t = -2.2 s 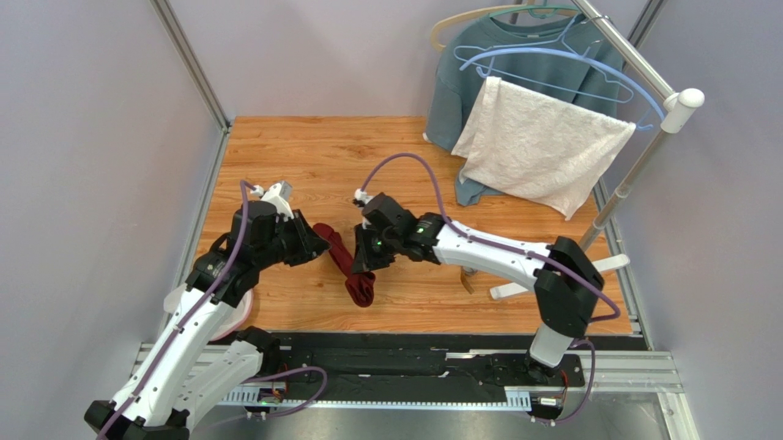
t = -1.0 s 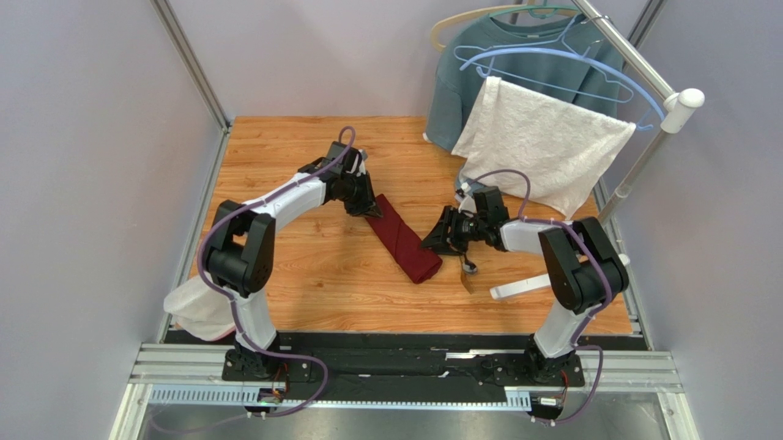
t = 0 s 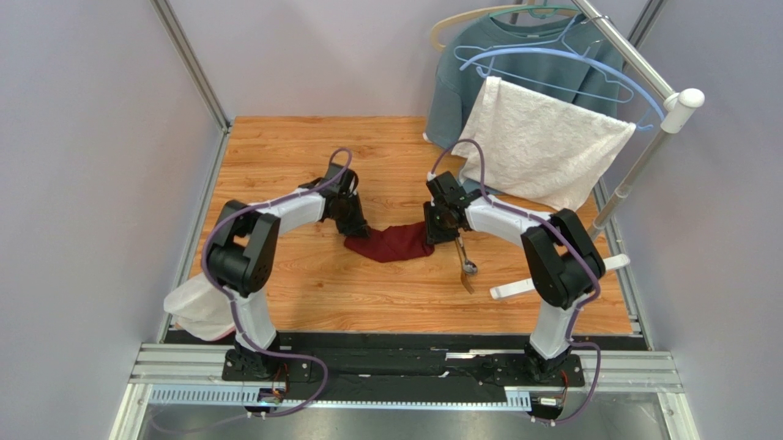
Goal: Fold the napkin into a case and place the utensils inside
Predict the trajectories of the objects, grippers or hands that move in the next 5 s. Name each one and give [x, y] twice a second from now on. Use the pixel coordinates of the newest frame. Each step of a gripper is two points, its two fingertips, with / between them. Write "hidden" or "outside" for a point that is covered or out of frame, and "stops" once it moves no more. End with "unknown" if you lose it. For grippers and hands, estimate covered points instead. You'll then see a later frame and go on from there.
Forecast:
dark red napkin: [390, 242] [385, 238] [385, 238] [369, 242] stops
copper fork: [462, 263] [462, 263] [462, 263] [462, 263] [462, 263] [462, 263] [442, 252] hidden [391, 231] [383, 234] [362, 217]
robot's left gripper: [369, 235]/[369, 235] [349, 244]/[350, 244] [354, 252]/[354, 252] [345, 271]/[345, 271] [351, 241]/[358, 239] [399, 256]/[405, 256] [400, 257]/[406, 257] [353, 230]/[361, 224] [340, 257]/[356, 242] [352, 252]/[354, 250] [344, 238]/[344, 238]
robot's right gripper: [428, 242]/[435, 242] [430, 216]/[440, 214] [429, 232]/[433, 232] [406, 219]/[409, 219] [439, 220]/[460, 219] [454, 253]/[465, 252] [452, 257]/[452, 257] [404, 234]/[404, 234] [391, 231]/[391, 231] [377, 235]/[377, 235] [375, 224]/[397, 204]

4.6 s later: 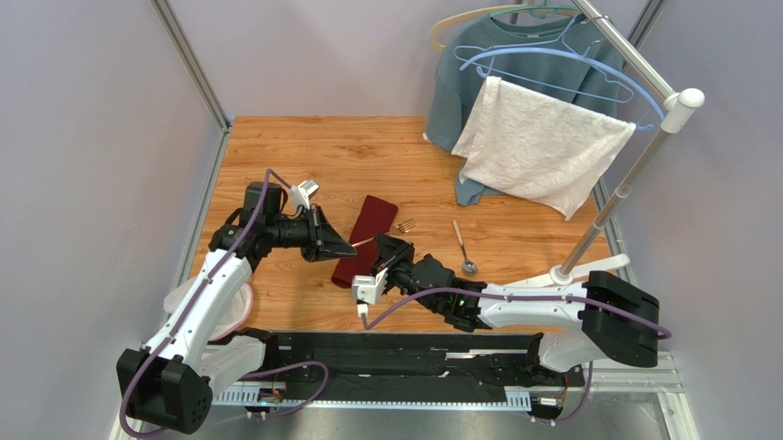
copper fork: [382, 235] [359, 214] [347, 203] [345, 202] [345, 202] [365, 205] [379, 209] [383, 208] stops
robot's left gripper: [354, 251]/[354, 251] [343, 235]/[343, 235] [335, 226]/[335, 226] [335, 230]/[335, 230] [336, 231]/[336, 231] [329, 236]/[329, 236] [343, 262]/[343, 262] [347, 265]/[347, 265] [356, 275]/[356, 275] stops
robot's right gripper: [376, 238]/[376, 236] [376, 224]/[398, 209] [354, 208]/[370, 217] [341, 195]/[352, 202] [348, 197]/[351, 199] [373, 190]/[373, 190] [387, 186]/[387, 186] [392, 186]/[392, 186] stops

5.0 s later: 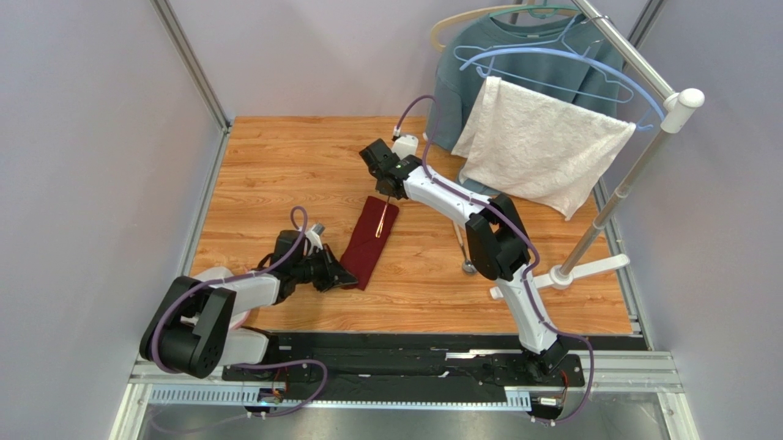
copper fork: [385, 210] [380, 214] hidden hidden hidden [380, 233] [380, 233] [380, 233] [380, 233] [380, 233] hidden
silver spoon with pale handle: [464, 248] [464, 248] [464, 248] [464, 248] [464, 248] [464, 248] [462, 249] [447, 251] [420, 254] [402, 256] hidden
robot's left gripper: [356, 280]/[356, 280] [362, 278]/[362, 278] [362, 278]/[362, 278] [363, 279]/[363, 279] [362, 279]/[362, 279] [353, 248]/[358, 248] [360, 258]/[363, 257] [359, 255]/[362, 253] [362, 256]/[367, 253] [374, 266]/[378, 263] [379, 264]/[379, 264]
robot's right gripper: [393, 188]/[393, 188] [386, 202]/[386, 202] [384, 220]/[384, 220] [384, 229]/[384, 229] [374, 235]/[395, 240] [442, 216]/[470, 215] [443, 233]/[458, 230] [443, 242]/[443, 242] [395, 247]/[395, 247] [380, 266]/[380, 266] [381, 274]/[377, 252]

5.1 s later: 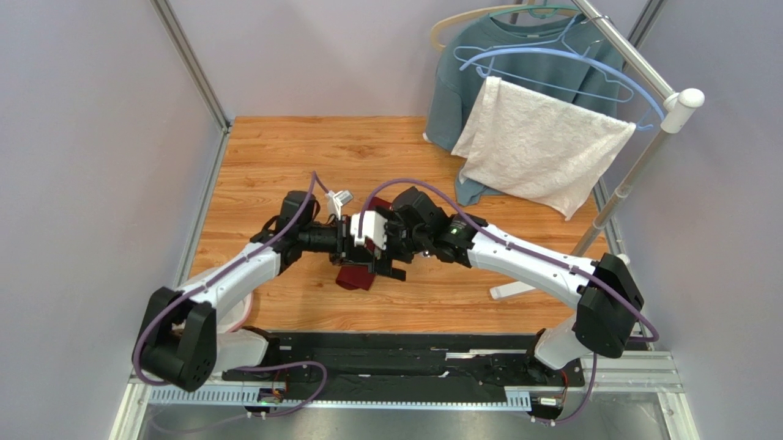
silver spoon with pale handle: hidden [374, 216] [370, 209] [372, 206] [375, 200] [379, 213] [377, 216] [377, 218] hidden [371, 244] [373, 242]
robot's left gripper: [378, 262]/[378, 262] [358, 231]/[358, 231] [354, 224]/[354, 224] [353, 229]/[353, 229] [339, 254]/[339, 254] [347, 272]/[347, 272] [348, 278]/[348, 278] [349, 279]/[349, 279] [351, 279]/[351, 279] [345, 270]/[352, 268] [357, 265]/[364, 266]
robot's right gripper: [379, 270]/[382, 233] [384, 209]/[414, 217] [372, 197]/[384, 207] [373, 200]/[373, 200] [382, 185]/[382, 185] [385, 199]/[385, 199] [381, 203]/[381, 203] [375, 213]/[375, 213] [376, 235]/[376, 235] [371, 221]/[400, 223] [419, 239]/[457, 237]

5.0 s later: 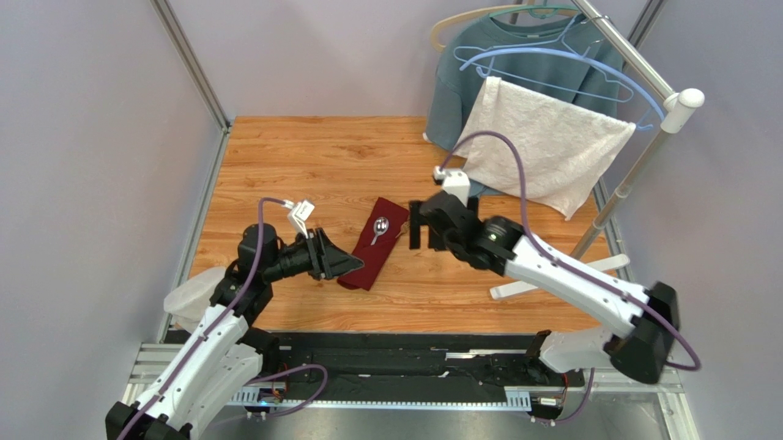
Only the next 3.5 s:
robot's left gripper: [355, 262]/[363, 263] [364, 274]/[364, 274] [363, 269]/[363, 269] [362, 270]/[362, 270] [361, 278]/[361, 278] [361, 277]/[361, 277] [359, 270]/[362, 269] [357, 255]/[369, 258]
robot's right gripper: [415, 234]/[453, 231] [413, 224]/[435, 230] [411, 213]/[422, 220] [410, 216]/[414, 220] [407, 218]/[412, 221] [396, 208]/[401, 211] [389, 210]/[407, 218] [401, 219]/[434, 222]

